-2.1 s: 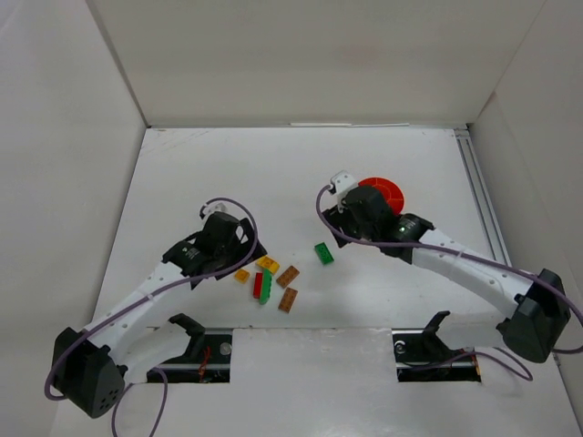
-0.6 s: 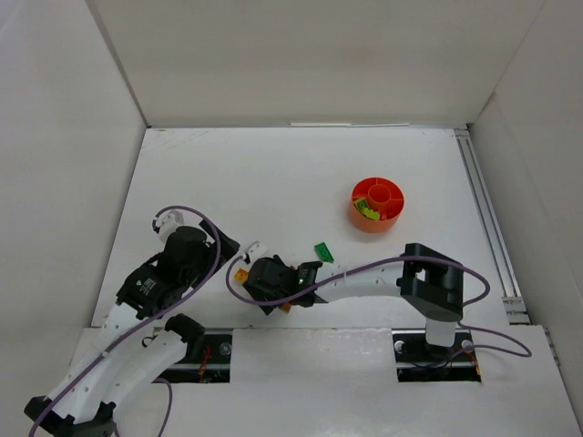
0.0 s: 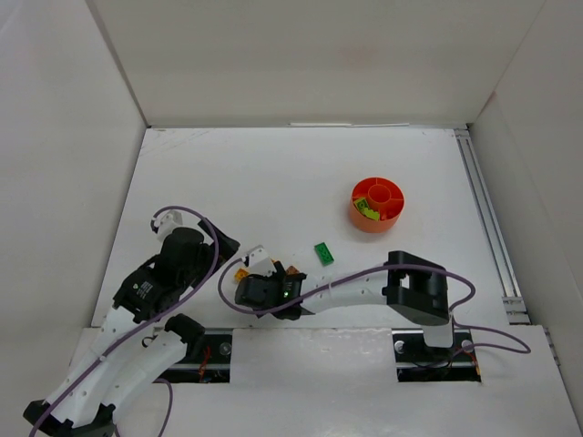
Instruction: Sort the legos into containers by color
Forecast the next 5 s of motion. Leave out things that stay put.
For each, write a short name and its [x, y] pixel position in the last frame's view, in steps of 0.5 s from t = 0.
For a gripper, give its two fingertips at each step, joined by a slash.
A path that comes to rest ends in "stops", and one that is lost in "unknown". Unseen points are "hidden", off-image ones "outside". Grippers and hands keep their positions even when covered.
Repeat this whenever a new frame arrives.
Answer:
red lego brick: hidden hidden hidden hidden [332, 261] [336, 265] [343, 270] [344, 272] hidden hidden hidden
dark green lego brick: hidden hidden hidden hidden [331, 272] [334, 276] [341, 282] [343, 283] hidden hidden hidden
robot's left gripper: [212, 265]/[237, 243] [213, 265]/[239, 244] [212, 265]/[238, 243] [209, 264]/[235, 242] [228, 244]/[252, 224] [245, 248]/[274, 235] [262, 253]/[291, 243] [318, 277]/[351, 283] [326, 274]/[355, 289] [329, 277]/[348, 286] [334, 280]/[343, 284]
robot's right gripper: [259, 300]/[279, 288] [251, 299]/[268, 274] [242, 303]/[250, 273] [254, 288]/[257, 271] [277, 261]/[285, 249] [327, 264]/[341, 260] [326, 258]/[352, 254] [390, 229]/[418, 232] [396, 235]/[424, 235] stops

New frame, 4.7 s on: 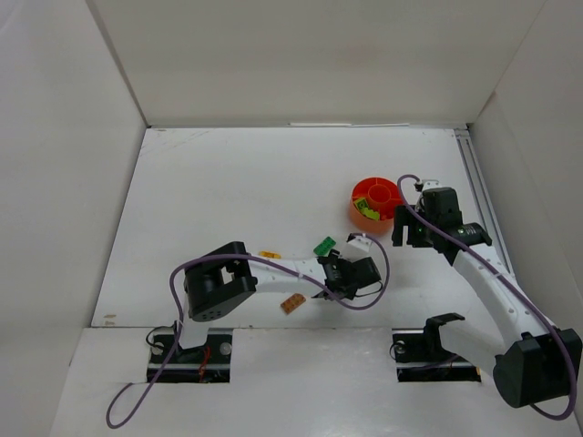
red lego brick: hidden hidden hidden hidden [354, 260] [356, 257] [360, 253] [365, 253] [381, 242] [419, 229] [439, 224]
dark green lego brick: hidden hidden hidden hidden hidden hidden [358, 238] [360, 240] [378, 229] [416, 217] [437, 211]
robot's left gripper: [332, 278]/[346, 285] [332, 279]/[342, 283] [328, 272]/[337, 276] [336, 263]/[345, 270] [340, 264]/[348, 271] [342, 260]/[351, 267] [338, 256]/[347, 263] [310, 235]/[321, 238] [322, 228]/[331, 232] [364, 200]/[373, 205] [380, 178]/[388, 183]
robot's right gripper: [394, 236]/[421, 236] [393, 237]/[420, 237] [385, 240]/[411, 237] [358, 250]/[368, 240] [359, 248]/[367, 237] [353, 251]/[361, 242] [351, 246]/[356, 242] [364, 246]/[368, 243] [382, 231]/[389, 228] [430, 213]/[442, 214] [439, 214]/[452, 215]

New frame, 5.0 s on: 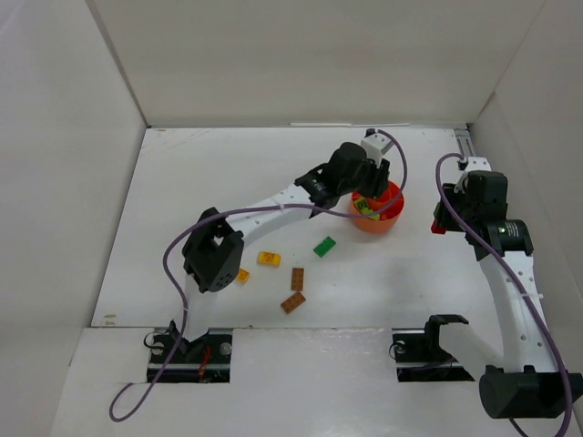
red lego brick: [439, 224] [440, 225] [439, 226] [439, 226] [438, 226] [436, 224] [404, 221] [362, 238] [357, 241] [364, 239] [387, 230]
dark green lego brick: [437, 211] [438, 212] hidden hidden [435, 213] [433, 212] [401, 207] [357, 226] [352, 230] [353, 224] [357, 203]
robot's left gripper: [379, 179]/[387, 184] [357, 172]/[365, 176] [362, 181]/[369, 185] [360, 190]/[367, 194] [360, 190]/[369, 195] [358, 189]/[370, 195] [356, 181]/[370, 192] [346, 199]/[357, 227] [349, 219]/[355, 240] [351, 228]/[353, 237] [333, 199]/[338, 206]
robot's right gripper: [439, 214]/[451, 215] [439, 215]/[451, 216] [438, 215]/[450, 216] [438, 216]/[450, 217] [437, 216]/[449, 217] [434, 215]/[446, 216] [415, 210]/[426, 208] [360, 234]/[363, 224] [355, 239]/[358, 229] [356, 238]/[359, 228] [377, 228]/[384, 220]

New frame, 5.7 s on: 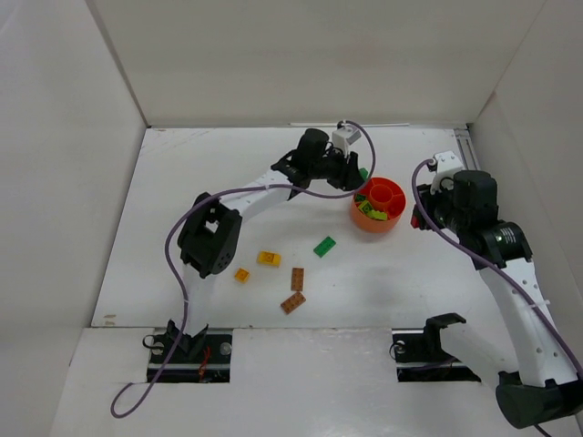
red lego brick: [417, 218] [418, 218] [418, 218] [418, 218] [420, 215] [404, 186] [396, 182] [392, 184] stops
dark green lego brick: [362, 175] [365, 180] hidden hidden hidden [362, 193] stops
robot's left gripper: [359, 179]/[365, 183] [361, 184]/[368, 188] [364, 191]/[371, 197] [360, 191]/[371, 199] [355, 177]/[372, 190] [316, 186]/[341, 200] [294, 201]/[322, 210] [288, 204]/[317, 211] stops
robot's right gripper: [416, 209]/[427, 206] [417, 209]/[429, 206] [417, 209]/[429, 206] [417, 209]/[429, 206] [420, 205]/[432, 203] [405, 171]/[417, 171] [391, 173]/[401, 172] stops

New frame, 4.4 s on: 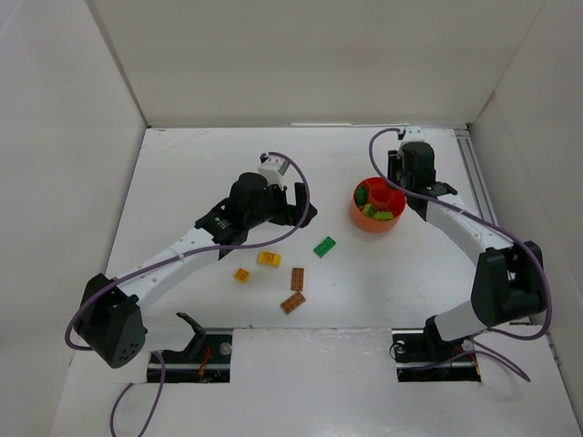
red lego brick: [393, 186] [394, 187] [390, 192] [388, 195] [387, 205] [388, 214] [385, 223] [382, 229] [382, 229] [383, 229] [391, 224]
dark green lego brick: [362, 193] [362, 193] [362, 193] [361, 195] [356, 203] stops
dark green lego brick: [361, 200] [361, 200] [361, 200] [360, 202] [354, 210] [352, 213] stops
round orange divided container: [378, 205] [378, 205] [377, 206] [376, 208] [370, 217] [367, 222] stops
robot's left gripper: [287, 204]/[316, 210] [286, 205]/[315, 212] [286, 205]/[314, 212] [285, 205]/[314, 212] [285, 205]/[314, 212] [282, 203]/[311, 209] [281, 196]/[310, 203] [274, 203]/[303, 209] stops
robot's right gripper: [392, 173]/[402, 173] [393, 171]/[403, 171] [388, 176]/[398, 175] [386, 179]/[396, 178] [386, 194]/[396, 193] [385, 202]/[396, 201] [379, 209]/[389, 208] [381, 216]/[392, 214] [382, 215]/[393, 213] [382, 217]/[393, 215] [389, 210]/[401, 208]

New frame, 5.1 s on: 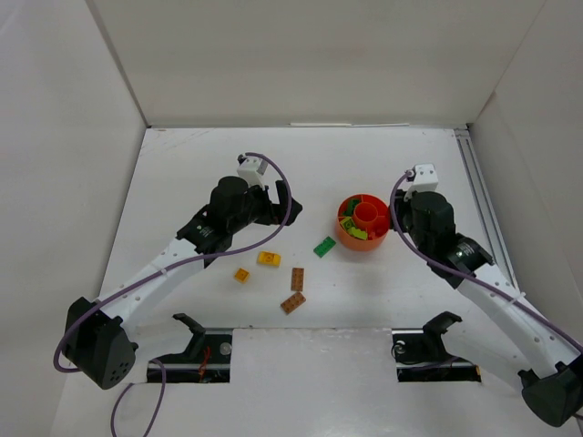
red lego brick: [394, 223] [393, 223] [388, 226] [383, 229] [377, 229] [375, 229] [375, 229] hidden hidden hidden [375, 229]
small yellow lego brick: [241, 275] [241, 275] [241, 275] [241, 275] [241, 275] [241, 275] [241, 275] [241, 275] [242, 275] [244, 272] [247, 259]
robot's left gripper: [271, 202]/[301, 206] [271, 202]/[300, 206] [270, 202]/[300, 206] [268, 204]/[298, 208] [266, 206]/[296, 208] [263, 209]/[293, 211] [256, 221]/[286, 218] [235, 275]/[263, 257] [228, 288]/[247, 267] [238, 276]/[244, 269] [245, 245]/[254, 239]
robot's right gripper: [391, 205]/[402, 204] [391, 204]/[403, 203] [387, 211]/[398, 209] [384, 216]/[395, 214] [378, 218]/[388, 216] [374, 217]/[392, 214] [371, 219]/[387, 215] [362, 223]/[383, 217] [366, 222]/[388, 216] [370, 223]/[392, 216] [375, 221]/[398, 216]

